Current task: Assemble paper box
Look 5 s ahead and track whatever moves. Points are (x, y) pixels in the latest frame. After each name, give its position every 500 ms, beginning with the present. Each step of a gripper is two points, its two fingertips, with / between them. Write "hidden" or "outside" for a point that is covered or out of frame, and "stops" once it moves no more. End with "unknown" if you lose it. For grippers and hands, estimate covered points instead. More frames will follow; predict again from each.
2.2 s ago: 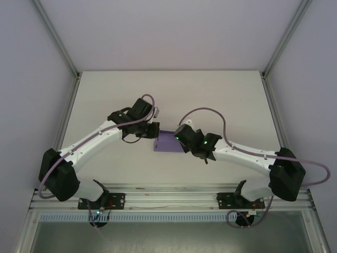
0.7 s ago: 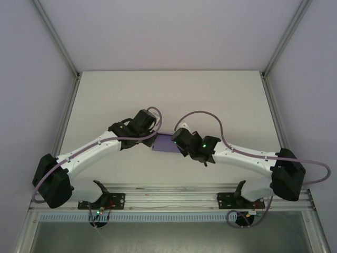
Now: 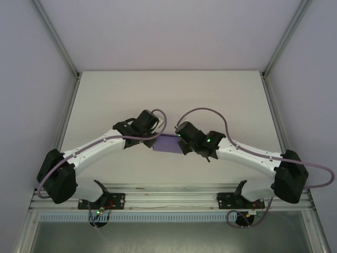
purple paper box: (169, 143) (170, 144) (172, 143) (172, 143) (172, 144) (171, 145) (170, 145) (169, 144) (174, 142) (177, 141) (177, 142)
robot's left gripper: (152, 134)/(153, 135) (151, 133)/(154, 135) (154, 133)/(155, 133) (159, 134)/(159, 134) (159, 137)/(160, 137) (160, 137)/(161, 137) (162, 137)/(163, 137) (163, 133)/(163, 133) (159, 137)/(159, 137) (154, 141)/(163, 141) (154, 132)/(165, 133)
robot's right gripper: (182, 141)/(182, 141) (184, 141)/(184, 141) (184, 141)/(184, 141) (188, 141)/(188, 141) (188, 141)/(188, 141) (188, 143)/(188, 143) (188, 142)/(188, 142) (186, 141)/(186, 141) (184, 141)/(185, 141) (181, 142)/(182, 141) (182, 136)/(194, 128)

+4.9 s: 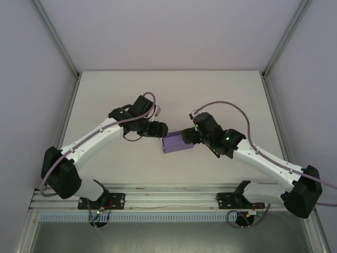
robot's left gripper: (155, 132)/(166, 134) (153, 137)/(163, 140) (156, 134)/(163, 137) (160, 134)/(160, 134) (161, 138)/(162, 138) (163, 137)/(163, 137) (163, 137)/(163, 137) (164, 138)/(165, 138) (166, 140)/(166, 140) stops
robot's right gripper: (182, 135)/(194, 127) (179, 142)/(190, 134) (179, 139)/(187, 134) (180, 139)/(187, 134) (181, 139)/(187, 135) (181, 140)/(188, 137) (181, 141)/(188, 137) (182, 141)/(189, 138) (183, 139)/(194, 133) (189, 138)/(197, 133) (190, 136)/(195, 133)

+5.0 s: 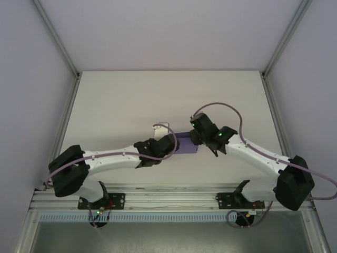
robot's left gripper: (167, 139)/(168, 139) (168, 139)/(168, 139) (169, 139)/(169, 139) (169, 140)/(170, 140) (170, 140)/(170, 140) (170, 140)/(171, 140) (170, 140)/(171, 140) (170, 140)/(171, 140) (170, 140)/(170, 140) (164, 144)/(170, 146) (162, 142)/(173, 145)
robot's right gripper: (190, 136)/(195, 133) (194, 135)/(194, 135) (195, 135)/(195, 135) (195, 138)/(195, 138) (196, 144)/(196, 144) (195, 147)/(197, 146) (197, 144)/(208, 140) (198, 136)/(208, 134) (197, 139)/(204, 138) (195, 141)/(202, 141) (194, 142)/(200, 142)

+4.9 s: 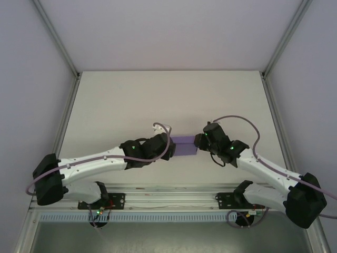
purple paper box: (181, 146) (180, 146) (180, 146) (180, 145) (181, 144) (180, 147) (180, 147) (180, 147) (181, 143) (182, 138) (182, 133)
robot's left gripper: (163, 143)/(173, 146) (157, 139)/(167, 140) (160, 144)/(166, 144) (165, 141)/(165, 141) (166, 142)/(166, 142) (159, 141)/(173, 143) (138, 123)/(157, 122) (124, 132)/(143, 129) (121, 134)/(140, 131) (119, 138)/(137, 134) (119, 138)/(137, 134)
robot's right gripper: (194, 142)/(200, 142) (193, 142)/(198, 142) (192, 141)/(198, 141) (193, 140)/(196, 140) (193, 142)/(195, 142) (192, 144)/(201, 143) (181, 146)/(190, 130) (180, 155)/(178, 138) (179, 150)/(178, 140) (179, 131)/(179, 122) (180, 153)/(179, 134)

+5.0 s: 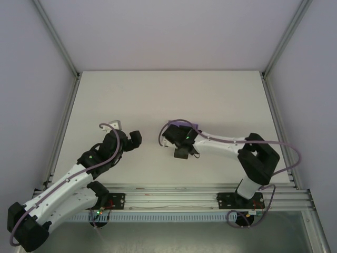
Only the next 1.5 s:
robot's left gripper: (119, 138)/(137, 134) (105, 130)/(124, 124) (93, 127)/(111, 122) (95, 119)/(113, 115)
robot's right gripper: (180, 152)/(179, 134) (196, 125)/(211, 111) (224, 127)/(243, 127) (228, 114)/(246, 116)

